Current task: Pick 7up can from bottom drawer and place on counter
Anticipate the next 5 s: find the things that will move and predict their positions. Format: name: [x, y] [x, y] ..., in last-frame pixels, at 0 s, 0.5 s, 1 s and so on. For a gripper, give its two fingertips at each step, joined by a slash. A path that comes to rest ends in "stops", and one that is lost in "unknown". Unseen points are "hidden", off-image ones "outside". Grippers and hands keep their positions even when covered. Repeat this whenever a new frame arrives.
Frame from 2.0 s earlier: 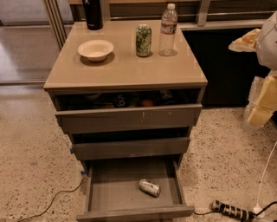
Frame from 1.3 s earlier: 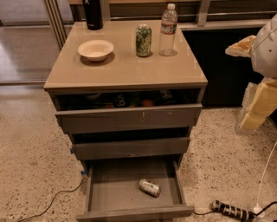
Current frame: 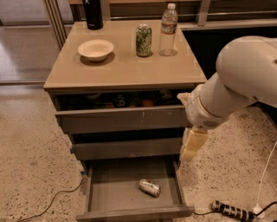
robot gripper: [184, 160]/[178, 96] [180, 165]/[176, 106] [179, 168]/[175, 113] [177, 181]/[175, 130] [173, 191]/[171, 143] [169, 197]/[167, 151] [167, 197]/[165, 153] [166, 199]/[165, 156] [165, 201]/[165, 159] [163, 203]/[163, 162] [158, 204]/[158, 165]

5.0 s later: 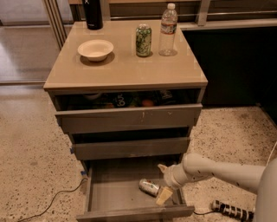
robot gripper: [158, 204]/[158, 165] [154, 205]/[154, 166] [150, 204]/[152, 166] [148, 203]/[151, 166] [145, 202]/[150, 166] [143, 202]/[149, 167] [142, 201]/[149, 167] [144, 204]/[150, 170] [145, 206]/[151, 173] [147, 206]/[154, 174] [147, 206]/[155, 174]

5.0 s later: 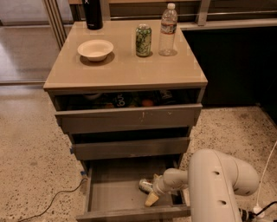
silver 7up can: [150, 188] [150, 188] [150, 188] [148, 190] [148, 191] [148, 191] [148, 191] [148, 191] [150, 191] [151, 186] [152, 179]
robot gripper: [147, 206]/[155, 174] [147, 206]/[155, 174] [143, 206]/[151, 174] [143, 199]/[149, 179] [143, 197]/[148, 181] [143, 197]/[148, 182] [143, 197]/[148, 182] [143, 197]/[148, 181] [145, 197]/[150, 181] [147, 192]/[151, 175] [148, 186]/[151, 168]

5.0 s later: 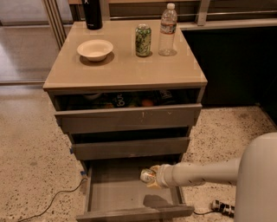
silver 7up can: [152, 179] [153, 177] [152, 172] [153, 156] [155, 141] [155, 144] [154, 144] [155, 142] [160, 138] [163, 133] [163, 124]
robot gripper: [148, 186]/[151, 168] [148, 184]/[151, 166] [147, 178]/[151, 161] [148, 163]/[153, 146] [148, 147]/[154, 131] [149, 151]/[153, 134] [148, 151]/[153, 134] [149, 149]/[153, 131] [154, 145]/[158, 127] [157, 140]/[161, 122] [156, 131]/[161, 114]

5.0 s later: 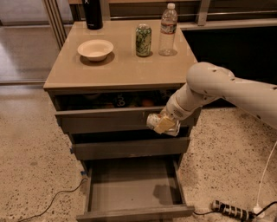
silver 7up can: [163, 124] [165, 115] [166, 105] [167, 93] [168, 81] [167, 75] [161, 72] [155, 70] [150, 65] [148, 64] [146, 64]
robot gripper: [156, 131]/[161, 114] [158, 122]/[163, 104] [158, 111]/[164, 93] [159, 99]/[165, 82] [160, 87]/[165, 70] [158, 82]/[164, 64] [153, 78]/[159, 61] [148, 76]/[154, 59] [143, 72]/[149, 55] [141, 70]/[147, 53] [139, 70]/[145, 53]

